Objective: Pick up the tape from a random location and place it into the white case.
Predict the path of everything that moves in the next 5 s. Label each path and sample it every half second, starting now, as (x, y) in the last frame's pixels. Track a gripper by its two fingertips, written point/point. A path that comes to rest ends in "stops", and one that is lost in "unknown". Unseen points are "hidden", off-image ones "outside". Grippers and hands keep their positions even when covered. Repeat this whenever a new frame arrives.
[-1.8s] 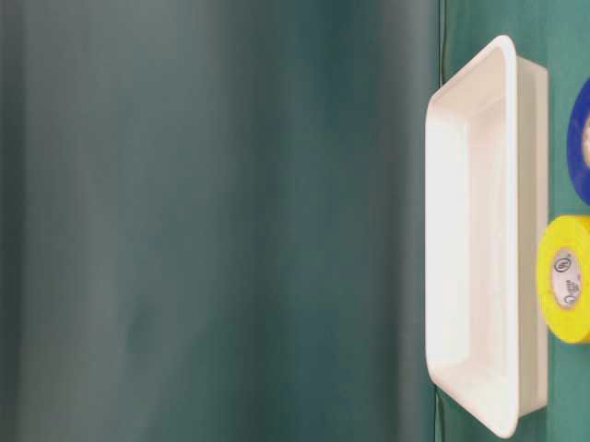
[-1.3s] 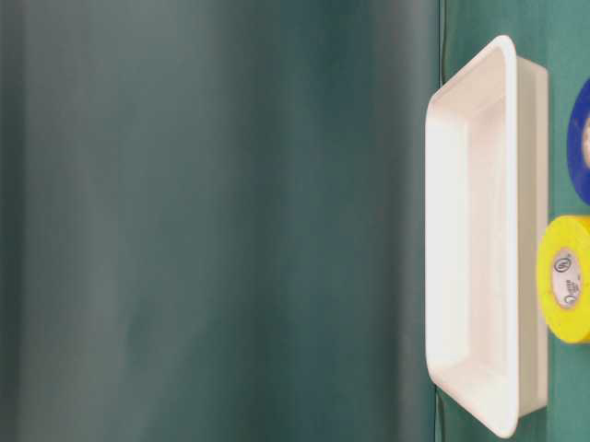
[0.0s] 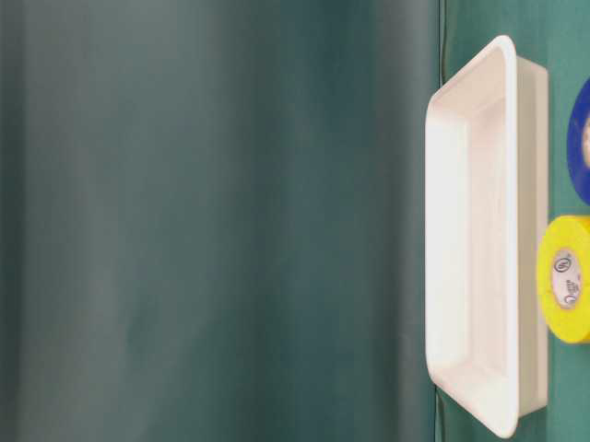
robot's left gripper: outside outside outside outside (74, 345)/outside (82, 160)/(6, 166) (108, 160)/(41, 166) (181, 153)/(110, 138) (260, 165)/(213, 122) (256, 159)/(213, 109) (262, 173)/(213, 105)

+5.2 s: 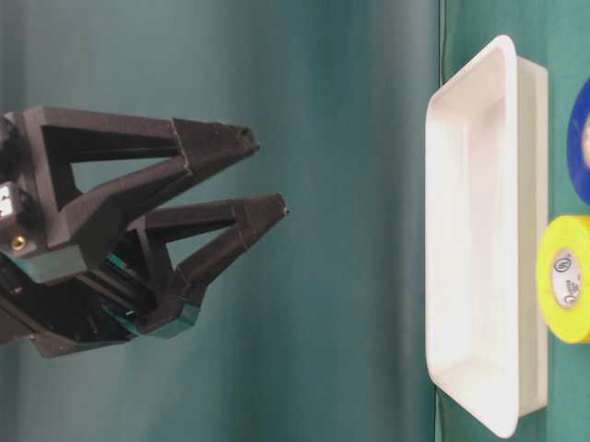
robot's left gripper: (270, 201)/(222, 119) (266, 185)/(214, 97) (349, 185)/(332, 94) (485, 201)/(521, 109) (568, 211)/outside outside outside outside outside outside outside

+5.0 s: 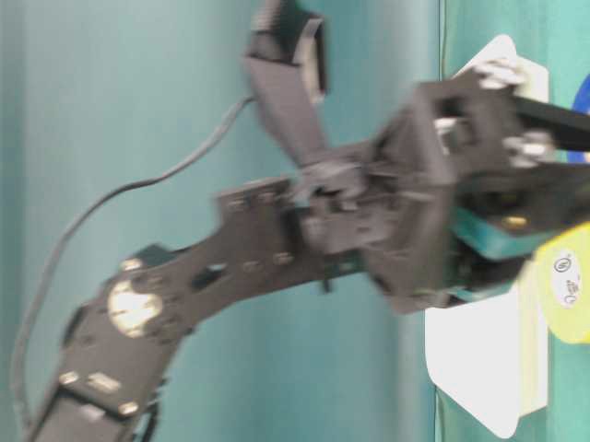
teal tape roll: hidden (485, 134) (431, 133) (320, 128) (210, 140) (206, 141) (210, 149) (219, 169) (232, 209) (236, 231) (237, 233)
robot's left gripper: outside (490, 162)/(496, 143) (404, 158)/(405, 139) (300, 160)/(294, 142) (206, 172)/(192, 156) (207, 173)/(193, 157) (206, 173)/(192, 156) (215, 196)/(206, 182) (226, 234)/(221, 221) (229, 253)/(225, 240) (229, 253)/(225, 240)

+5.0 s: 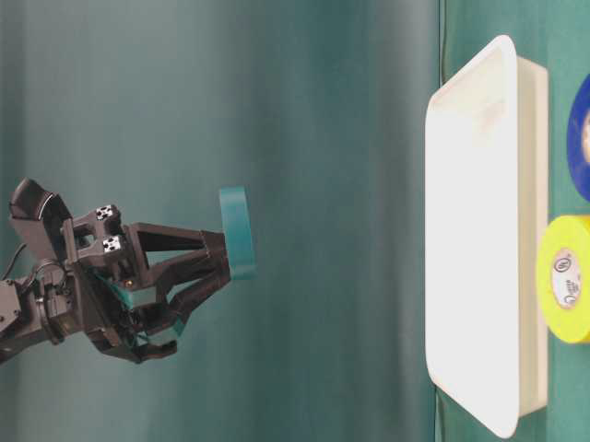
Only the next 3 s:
teal tape roll: (237, 233) (237, 233) (261, 231) (361, 236) (438, 245) (483, 251) (490, 253)
robot's left gripper: (229, 253)/(225, 241) (229, 253)/(225, 241) (249, 251)/(245, 238) (344, 262)/(343, 249) (412, 251)/(414, 239) (464, 271)/(466, 259) (462, 280)/(469, 250)

